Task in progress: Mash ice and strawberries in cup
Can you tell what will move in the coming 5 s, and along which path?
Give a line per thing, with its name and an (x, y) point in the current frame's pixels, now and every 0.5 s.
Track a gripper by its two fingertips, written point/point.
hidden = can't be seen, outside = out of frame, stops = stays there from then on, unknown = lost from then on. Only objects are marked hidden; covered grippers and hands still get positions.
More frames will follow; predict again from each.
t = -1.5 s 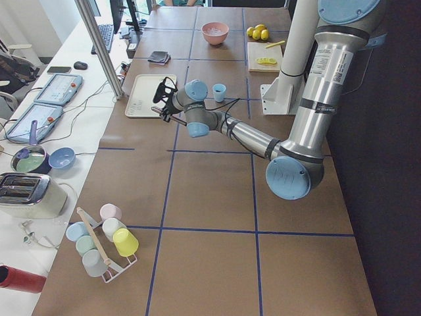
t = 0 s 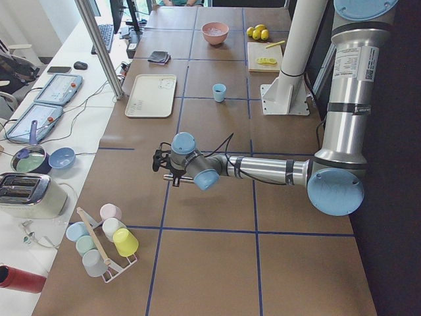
steel muddler with black tip: (185, 180) (192, 197) (196, 202) (199, 206) (199, 209) (200, 212) (200, 214) stops
robot's left gripper: (176, 182)/(177, 177) (180, 199)/(181, 194) (185, 206)/(186, 200) (187, 210)/(188, 204) (188, 212)/(189, 206) (189, 215)/(190, 209) (188, 217)/(189, 211) (188, 216)/(190, 211) (188, 218)/(190, 209) (187, 220)/(191, 202) (184, 219)/(190, 200)

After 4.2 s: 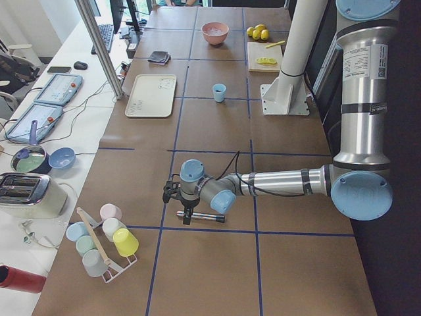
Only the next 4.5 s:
robot's left gripper: (188, 221)/(191, 206) (188, 216)/(192, 198) (179, 224)/(187, 205) (175, 234)/(183, 211) (177, 238)/(182, 213) (177, 242)/(180, 217) stops

